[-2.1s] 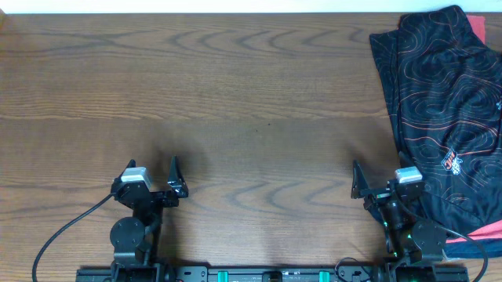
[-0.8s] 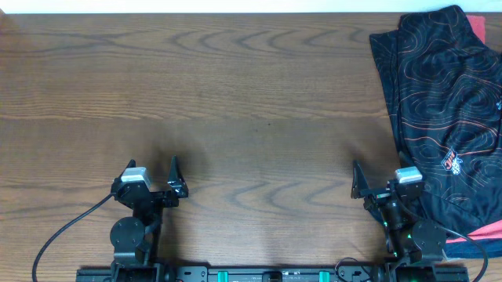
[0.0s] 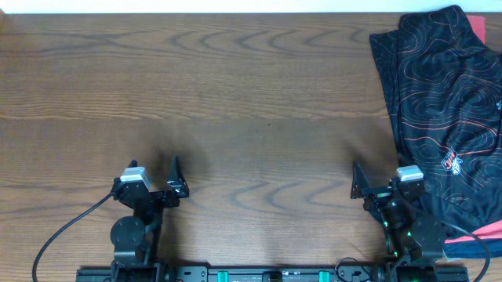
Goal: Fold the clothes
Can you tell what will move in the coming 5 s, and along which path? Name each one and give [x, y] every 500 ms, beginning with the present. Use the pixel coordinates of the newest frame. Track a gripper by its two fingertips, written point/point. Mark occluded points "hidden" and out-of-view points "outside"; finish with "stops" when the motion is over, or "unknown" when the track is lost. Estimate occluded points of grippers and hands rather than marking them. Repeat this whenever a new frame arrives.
dark patterned jersey: [443, 125] [443, 125] [443, 125] [443, 125] [416, 119] [386, 112] [357, 106] [357, 106] [355, 105] [317, 100] [253, 102]
red printed t-shirt: [475, 129] [475, 129] [475, 129] [475, 129] [473, 129] [470, 129] [468, 129] [468, 129] [467, 129] [464, 128] [458, 128]
robot's left gripper: [137, 162]/[176, 158] [138, 166]/[177, 159] [141, 167]/[180, 159] [141, 167]/[180, 159] [141, 165]/[180, 157] [141, 164]/[180, 156] [140, 157]/[179, 148] [186, 152]/[218, 143] [235, 158]/[237, 158] [152, 96]/[153, 95] [148, 136]/[175, 116]
robot's right gripper: [355, 162]/[396, 156] [369, 172]/[410, 180] [380, 188]/[419, 206] [397, 207]/[397, 207] [368, 147]/[368, 147] [281, 158]/[281, 158] [231, 159]/[259, 139] [333, 136]/[373, 135] [348, 142]/[388, 144] stops

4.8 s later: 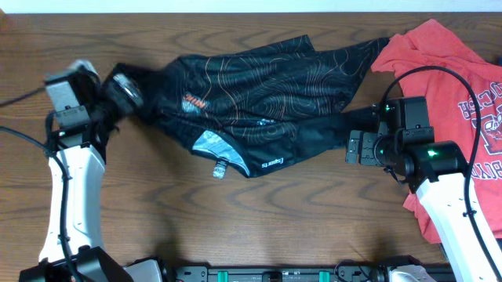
dark patterned jersey: [255, 102] [249, 102] [247, 103] [230, 102] [227, 101] [227, 100] [228, 103] [233, 111] [235, 114] [236, 115] [240, 124]
robot's left gripper: [111, 109]/[140, 88] [213, 157]/[243, 145] [254, 175]/[254, 175] [156, 159]/[158, 158] [170, 175]/[198, 152] [209, 170]/[232, 148] [223, 167]/[223, 167] [188, 184]/[189, 184] [186, 194]/[187, 193] [185, 195]/[186, 195] [181, 184]/[182, 184]
robot's right gripper: [348, 143]/[389, 146] [348, 144]/[389, 147] [349, 146]/[389, 149] [349, 146]/[389, 149] [349, 146]/[389, 149] [349, 148]/[390, 151] [349, 149]/[390, 151] [346, 153]/[385, 159] [332, 157]/[364, 172] [344, 142]/[345, 143] [373, 144]/[373, 144]

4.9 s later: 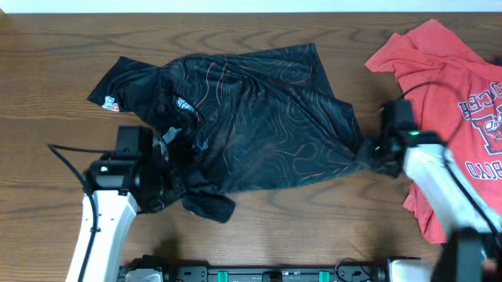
dark patterned jersey: [238, 123] [259, 127] [266, 125] [262, 84] [259, 12] [271, 85] [268, 130] [268, 114] stops
robot's left gripper: [183, 190]/[183, 190] [161, 160]/[162, 159] [113, 96]/[114, 95] outside outside [165, 130]/[166, 129] [173, 203]/[174, 203] [167, 158]/[167, 158] [176, 124]/[177, 123] [155, 150]/[177, 135] [148, 163]/[168, 152]
robot's right gripper: [366, 156]/[366, 156] [422, 119]/[422, 119] [438, 85]/[438, 85] [406, 11]/[406, 11] outside [423, 123]/[423, 123] [393, 196]/[393, 196] [393, 150]/[393, 150] [385, 126]/[387, 127] [377, 142]/[390, 147] [374, 159]/[384, 163]

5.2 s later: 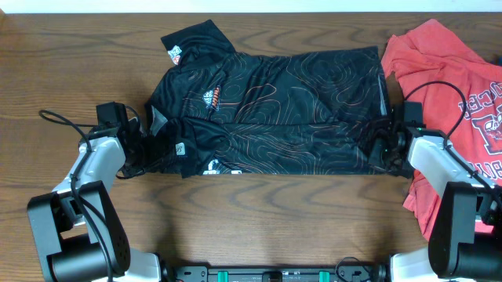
dark patterned jersey: [268, 112] [271, 118] [271, 119] [271, 119] [271, 119] [271, 119] [271, 119] [271, 119] [271, 119] [271, 119] [268, 127]
robot's left gripper: [153, 162]/[158, 159] [143, 170]/[144, 170] [148, 149]/[163, 140] [187, 164]/[198, 160] [186, 174]/[197, 170] [189, 171]/[194, 170] [190, 153]/[191, 153] [164, 118]/[178, 113] [155, 154]/[177, 147] [154, 164]/[172, 157] [165, 166]/[166, 165]
robot's right gripper: [381, 166]/[385, 167] [394, 179]/[395, 179] [393, 178]/[402, 183] [394, 178]/[402, 183] [393, 178]/[402, 183] [393, 178]/[402, 183] [393, 178]/[403, 183] [393, 178]/[403, 183] [390, 174]/[405, 180] [383, 167]/[399, 174] [389, 179]/[390, 179]

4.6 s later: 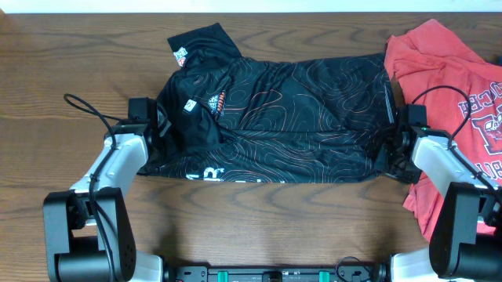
dark patterned jersey: [271, 119] [267, 130] [262, 140] stops
robot's left gripper: [158, 164]/[171, 159] [165, 166]/[165, 165] [145, 199]/[146, 198] [134, 201]/[148, 190] [136, 93]/[170, 80] [156, 65]/[184, 56] [190, 67]/[196, 66] [186, 73]/[188, 72] [187, 76]/[189, 75] [187, 78]/[189, 77] [188, 83]/[188, 83]
robot's right gripper: [385, 171]/[395, 176] [389, 182]/[389, 182] [389, 206]/[389, 206] [384, 187]/[398, 194] [376, 149]/[401, 160] [375, 151]/[400, 162] [378, 143]/[397, 152] [366, 92]/[389, 100] [359, 77]/[378, 85] [364, 79]/[375, 84] [368, 85]/[368, 85]

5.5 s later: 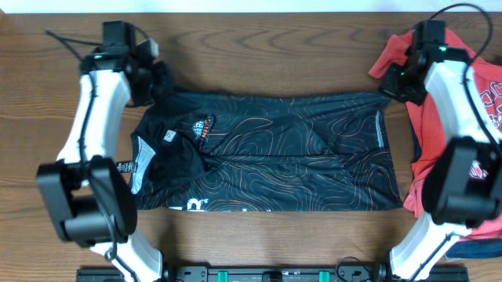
dark patterned jersey: [263, 153] [263, 168] [263, 175] [263, 176] [264, 176] stops
robot's left gripper: [169, 92]/[170, 92] [157, 137]/[158, 137] [156, 164]/[156, 163] [145, 194]/[168, 184] [147, 183]/[174, 170] [158, 173]/[185, 162] [179, 167]/[197, 162] [189, 167]/[190, 167] [197, 139]/[198, 139] [187, 153]/[211, 151] [162, 166]/[188, 162]
robot's right gripper: [393, 94]/[393, 94] [407, 135]/[407, 135] [402, 169]/[402, 169] [399, 175]/[412, 178] [394, 172]/[414, 178] [376, 186]/[398, 192] stops

